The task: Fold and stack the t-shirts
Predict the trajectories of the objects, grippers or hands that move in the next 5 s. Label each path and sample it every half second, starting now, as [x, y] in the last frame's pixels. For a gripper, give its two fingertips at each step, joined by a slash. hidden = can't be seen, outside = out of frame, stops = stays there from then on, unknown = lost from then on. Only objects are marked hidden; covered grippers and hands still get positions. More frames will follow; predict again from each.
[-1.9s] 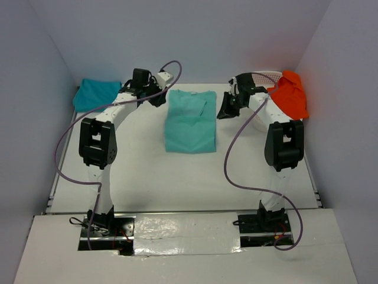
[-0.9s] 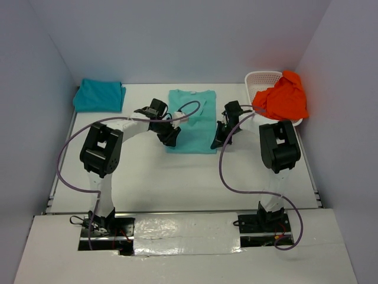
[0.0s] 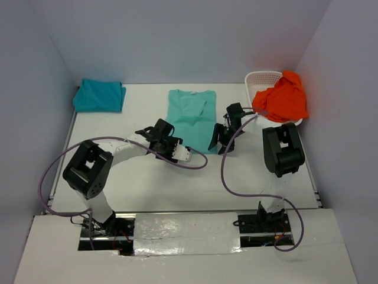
light turquoise t-shirt: [191, 122] [192, 127] [193, 131] [194, 149] [196, 157] [197, 155] [197, 153] stops
robot's left gripper: [172, 145]/[169, 156] [173, 150]/[173, 150] [169, 156]/[169, 156] [167, 173]/[167, 173] [179, 143]/[179, 143] [180, 131]/[180, 131] [176, 120]/[181, 129] [181, 122]/[181, 122] [177, 132]/[177, 133] [163, 108]/[174, 113] [164, 147]/[178, 150]
robot's right gripper: [209, 149]/[218, 153] [210, 151]/[210, 151] [212, 157]/[212, 157] [213, 182]/[213, 182] [220, 161]/[220, 161] [221, 143]/[221, 143] [219, 129]/[226, 133] [204, 135]/[204, 135] [218, 138]/[218, 138] [221, 128]/[223, 130] [223, 145]/[227, 147]

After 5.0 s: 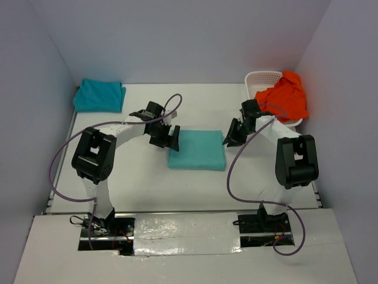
light turquoise t-shirt: [197, 150] [204, 152] [195, 142] [153, 114] [120, 101] [97, 97] [94, 98] stops
orange t-shirt: [283, 99] [283, 99] [283, 99] [283, 99] [283, 99] [283, 99] [283, 99] [283, 100] [282, 101] [284, 98] [243, 115]
robot's left gripper: [164, 147]/[178, 150] [181, 151]/[188, 151] [180, 141]/[180, 141] [138, 105]/[138, 105] [107, 86]/[107, 86] [75, 87]/[75, 87] [61, 97]/[76, 100] [68, 81]/[85, 85] [118, 98]/[131, 104] [120, 93]/[132, 101] [121, 89]/[133, 96]
robot's right gripper: [223, 144]/[227, 145] [220, 148]/[224, 150] [220, 150]/[223, 152] [222, 145]/[225, 146] [224, 146]/[227, 147] [223, 148]/[226, 149] [223, 141]/[227, 143] [247, 79]/[260, 87] [273, 101]/[289, 107] [279, 110]/[279, 110] [284, 49]/[284, 49]

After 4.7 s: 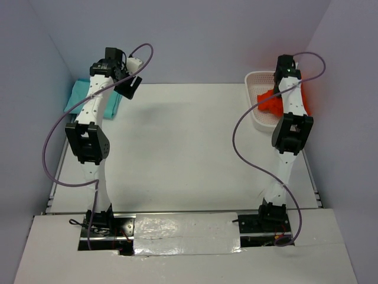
orange t-shirt: [285, 98] [216, 127] [172, 151] [168, 166] [164, 181] [162, 182] [149, 174] [169, 149] [169, 149] [172, 151] [171, 135]
robot's left gripper: [120, 89]/[133, 97] [115, 93]/[128, 99] [83, 92]/[102, 99] [102, 141]/[105, 141] [88, 147]/[92, 148] [85, 149]/[90, 150] [72, 115]/[78, 115] [139, 110]/[144, 115] [188, 123]/[195, 130] [192, 134]/[192, 134] [181, 105]/[181, 106]
robot's right gripper: [283, 98]/[283, 98] [258, 45]/[258, 45] [180, 104]/[195, 103] [167, 166]/[177, 154] [128, 197]/[135, 178] [149, 192]/[149, 192] [155, 132]/[155, 132] [203, 129]/[217, 134] [211, 144]/[219, 147] [206, 146]/[214, 149] [210, 129]/[210, 129]

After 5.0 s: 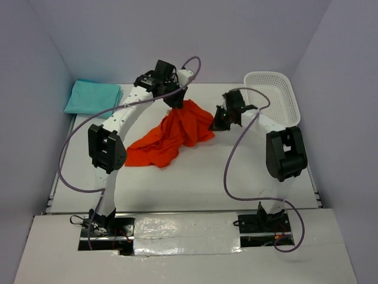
orange t-shirt: [171, 135] [175, 102] [188, 132] [195, 137] [196, 126] [197, 116] [200, 106] [192, 138] [187, 140] stops
robot's left gripper: [181, 105]/[181, 106] [159, 80]/[159, 80] [121, 85]/[129, 93] [178, 156]/[174, 173] [179, 157]/[172, 170] [161, 127]/[161, 127] [110, 74]/[110, 74] [128, 103]/[128, 103] [130, 96]/[144, 103] [119, 128]/[120, 128] [121, 154]/[127, 159]
robot's right gripper: [210, 129]/[210, 129] [212, 87]/[212, 87] [206, 90]/[206, 90] [219, 103]/[219, 103] [228, 112]/[228, 112] [252, 104]/[252, 104] [288, 85]/[288, 85] [262, 94]/[262, 94] [212, 80]/[227, 85] [231, 135]/[231, 135] [222, 170]/[233, 173]

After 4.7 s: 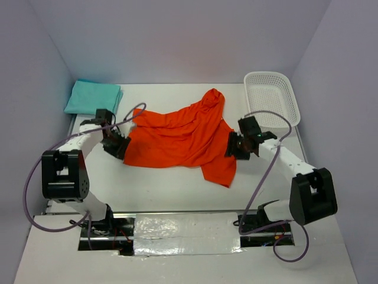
robot's left gripper: [118, 155]/[124, 158] [122, 158]/[128, 163] [127, 160]/[127, 160] [123, 126]/[123, 126] [103, 107]/[103, 107] [121, 129]/[123, 130] [121, 117]/[125, 118] [123, 129]/[131, 131] [131, 132]/[135, 134] [126, 130]/[129, 131] [125, 135]/[131, 137]
robot's right gripper: [225, 156]/[235, 158] [221, 169]/[232, 172] [219, 175]/[233, 180] [225, 155]/[225, 155] [249, 115]/[249, 115] [231, 140]/[231, 140] [223, 139]/[223, 139] [223, 140]/[223, 140] [225, 140]/[225, 140] stops

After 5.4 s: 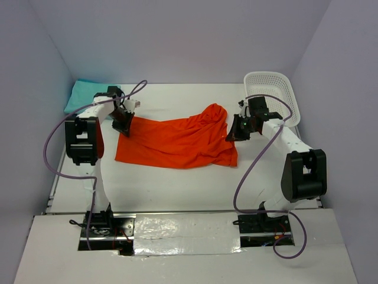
orange t-shirt: [180, 141] [184, 98] [183, 90] [180, 138] [178, 143] [177, 144] [177, 144] [177, 144] [176, 143] [172, 140] [172, 134]
robot's left gripper: [129, 136]/[129, 136] [120, 74]/[120, 74] [109, 80]/[109, 80] [112, 167]/[112, 167] [98, 166]/[109, 171] [112, 99]/[120, 102] [117, 111]/[128, 112] [124, 113]/[131, 113] [128, 115]/[128, 115] [114, 103]/[114, 103] [103, 93]/[103, 93]
robot's right gripper: [227, 140]/[227, 140] [240, 73]/[240, 73] [242, 105]/[242, 105] [230, 173]/[230, 173] [225, 173]/[238, 180] [226, 105]/[234, 107] [218, 116]/[227, 121] [222, 113]/[229, 118] [224, 113]/[224, 113] [233, 113]/[233, 113] [241, 108]/[241, 108]

